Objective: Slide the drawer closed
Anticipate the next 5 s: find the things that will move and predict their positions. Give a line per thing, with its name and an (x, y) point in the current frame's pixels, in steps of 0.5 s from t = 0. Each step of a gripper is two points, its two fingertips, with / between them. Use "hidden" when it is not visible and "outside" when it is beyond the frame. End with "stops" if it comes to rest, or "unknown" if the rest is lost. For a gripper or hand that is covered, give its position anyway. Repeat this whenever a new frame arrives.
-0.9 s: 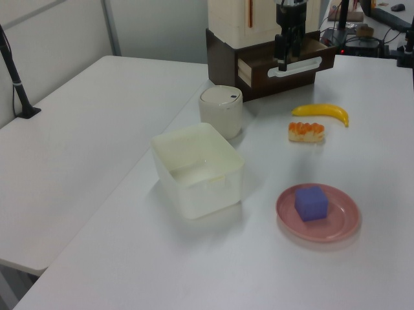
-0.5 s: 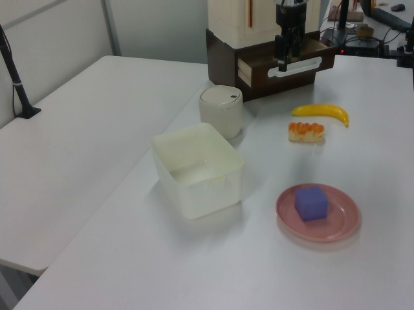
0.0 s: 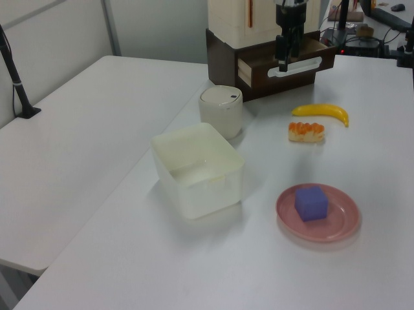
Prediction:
brown drawer with white handle: (287, 63) (287, 63) (287, 63) (287, 63) (287, 63) (287, 63) (287, 62) (283, 59) (279, 56) (277, 55) (276, 54)
gripper: (295, 56)/(284, 69) (292, 60)/(285, 71) (289, 68)/(288, 68) (291, 65)/(291, 65) (302, 61)/(302, 61) (298, 78)/(298, 78) (294, 80)/(294, 80) (291, 74)/(291, 74) (285, 70)/(285, 70) (280, 65)/(280, 65) (278, 65)/(278, 65)

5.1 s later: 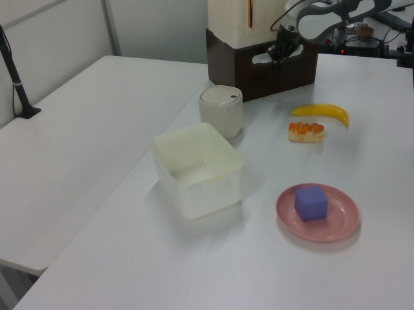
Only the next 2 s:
gripper: (275, 66)/(275, 66) (265, 74)/(264, 74) (284, 64)/(283, 65) (297, 52)/(288, 63) (298, 51)/(288, 64)

